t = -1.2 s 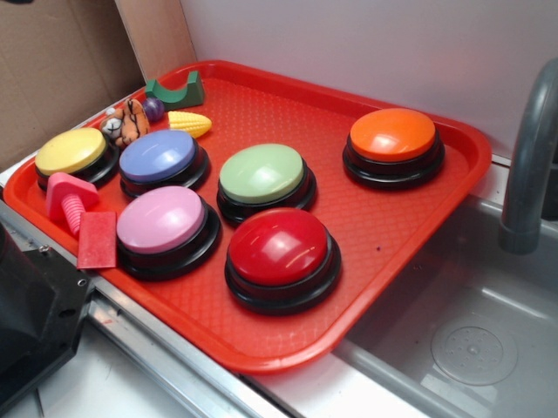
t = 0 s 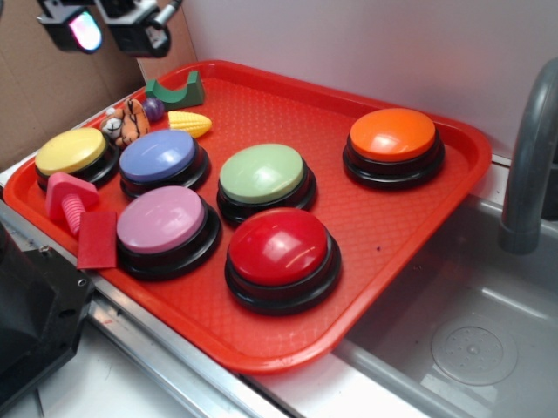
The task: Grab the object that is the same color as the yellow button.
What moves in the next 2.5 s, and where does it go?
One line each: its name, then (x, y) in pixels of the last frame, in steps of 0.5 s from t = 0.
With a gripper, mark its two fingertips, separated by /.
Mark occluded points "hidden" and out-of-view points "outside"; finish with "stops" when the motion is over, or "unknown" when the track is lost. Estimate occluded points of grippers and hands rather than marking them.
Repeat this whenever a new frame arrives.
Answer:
robot's right gripper: (99, 53)/(154, 55) (148, 92)/(201, 95) (154, 109)/(207, 115) (164, 114)/(215, 118) (171, 132)/(222, 135) (174, 132)/(223, 133)

